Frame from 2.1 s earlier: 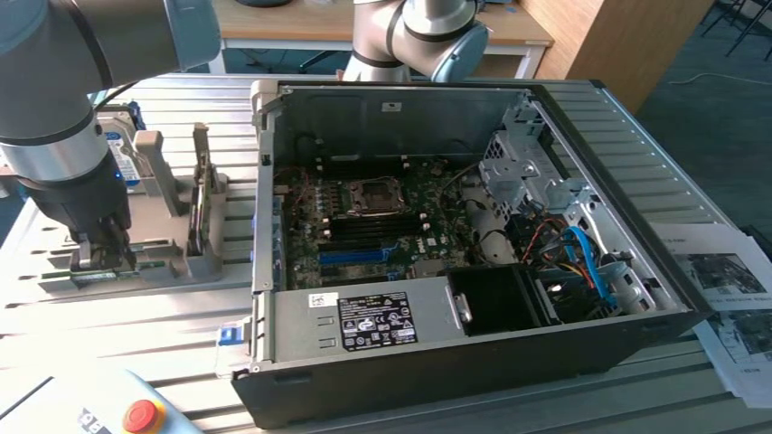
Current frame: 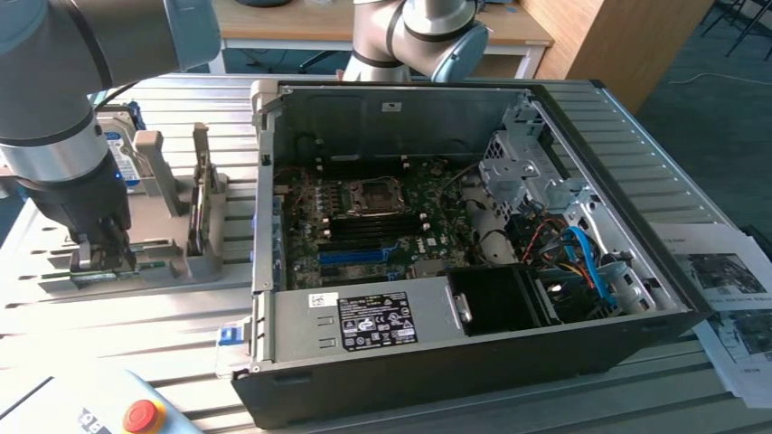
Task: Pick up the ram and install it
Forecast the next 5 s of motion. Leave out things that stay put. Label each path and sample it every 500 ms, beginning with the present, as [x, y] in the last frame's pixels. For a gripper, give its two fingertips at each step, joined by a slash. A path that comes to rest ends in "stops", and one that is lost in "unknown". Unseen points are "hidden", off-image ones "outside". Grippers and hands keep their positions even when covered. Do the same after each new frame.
green RAM stick: [105, 274] [105, 274] [105, 274] [105, 274] [105, 274] [105, 274] [104, 273] [103, 271] [101, 269] [98, 264] [94, 259]
gripper: [126, 266]/[125, 270] [126, 266]/[125, 270] [126, 266]/[125, 270] [126, 267]/[125, 269] [126, 268]/[125, 268] [126, 268]/[125, 268] [125, 267]/[125, 268] [124, 265]/[123, 266] [121, 262]/[121, 262] [119, 258]/[119, 259] [116, 253]/[116, 254]

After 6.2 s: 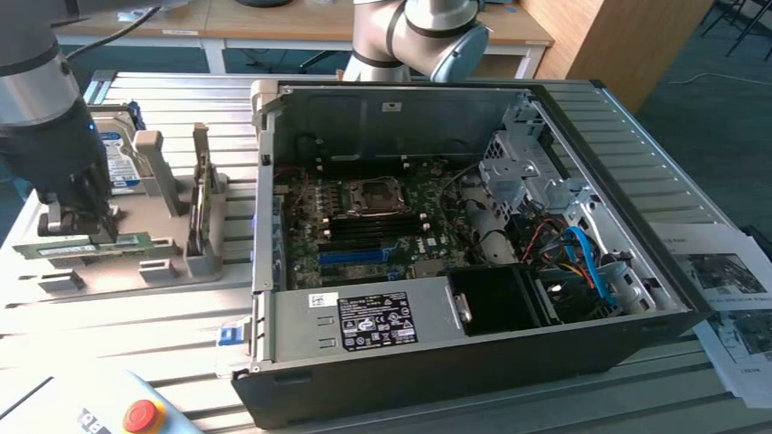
green RAM stick: [83, 246] [75, 238] [67, 227] [59, 215] [50, 204] [40, 193] [30, 179] [22, 168] [15, 159] [8, 149] [4, 143]
gripper: [106, 238]/[105, 239] [100, 230]/[100, 231] [93, 219]/[93, 220] [86, 208]/[85, 209] [78, 197]/[78, 198] [70, 184]/[69, 185] [60, 169]/[59, 170] [50, 155]/[50, 156] [42, 142]/[41, 143] [36, 133]/[35, 134] [36, 133]/[35, 134]

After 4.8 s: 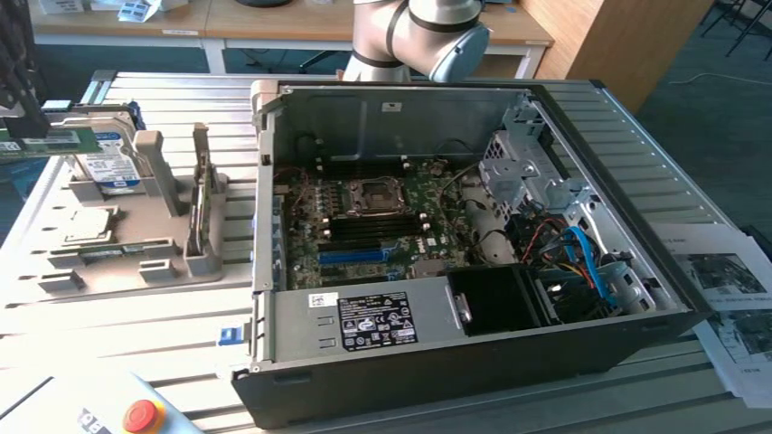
green RAM stick: [4, 143] [6, 143] [11, 143] [28, 143] [44, 143] [58, 143] [71, 144] [85, 145] [97, 145] [110, 145] [123, 145]
gripper: [36, 133]/[35, 134] [36, 133]/[36, 134] [45, 133]/[44, 134] [60, 133]/[60, 134] [77, 133]/[76, 135] [91, 134]/[91, 135] [104, 134]/[103, 135] [116, 134]/[115, 135] [128, 135]/[128, 136] [141, 135]/[140, 136] [154, 136]/[154, 137]

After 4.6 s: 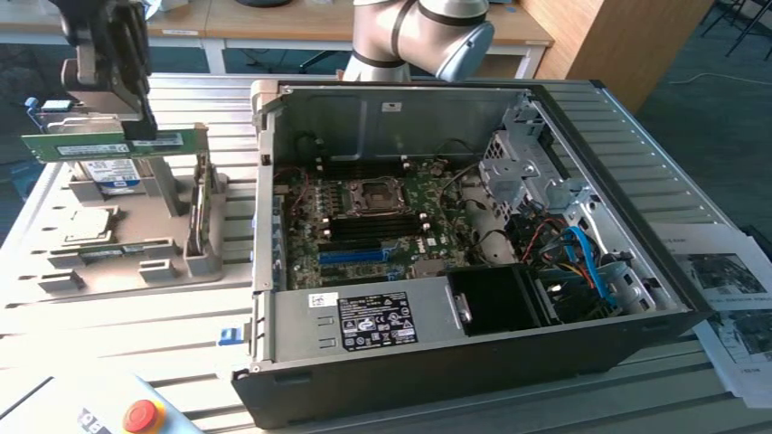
green RAM stick: [112, 145] [126, 145] [142, 145] [159, 146] [177, 147] [196, 148] [216, 149] [236, 149] [275, 151] [313, 153] [344, 155]
gripper: [143, 135]/[143, 136] [157, 136]/[157, 137] [173, 136]/[172, 137] [190, 137]/[190, 138] [208, 137]/[208, 138] [226, 138]/[226, 139] [246, 139]/[246, 140] [265, 139]/[266, 140] [286, 140]/[286, 141] [327, 143]/[327, 144] [374, 145]/[374, 146]

